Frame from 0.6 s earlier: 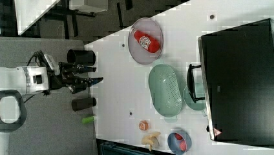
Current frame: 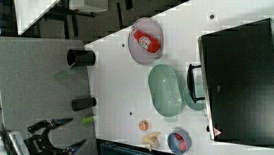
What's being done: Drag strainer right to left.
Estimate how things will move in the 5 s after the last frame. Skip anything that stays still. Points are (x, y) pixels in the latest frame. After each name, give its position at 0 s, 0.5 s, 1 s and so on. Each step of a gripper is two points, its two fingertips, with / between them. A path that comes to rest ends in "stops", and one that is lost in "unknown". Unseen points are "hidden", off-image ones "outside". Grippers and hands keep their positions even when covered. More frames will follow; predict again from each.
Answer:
green oval strainer: (166, 90) (166, 90) (166, 90) (165, 90) (160, 92) (155, 93) (148, 96) (139, 98) (130, 97) (123, 97) (117, 97)
robot gripper: (73, 119)/(86, 140) (105, 106)/(115, 125) (137, 93)/(143, 111) (164, 82)/(167, 99) (157, 84)/(160, 101) (151, 86)/(153, 102) (144, 88)/(146, 104) (135, 89)/(136, 104) (127, 88)/(128, 103) (121, 88)/(122, 102) (117, 90)/(118, 103)

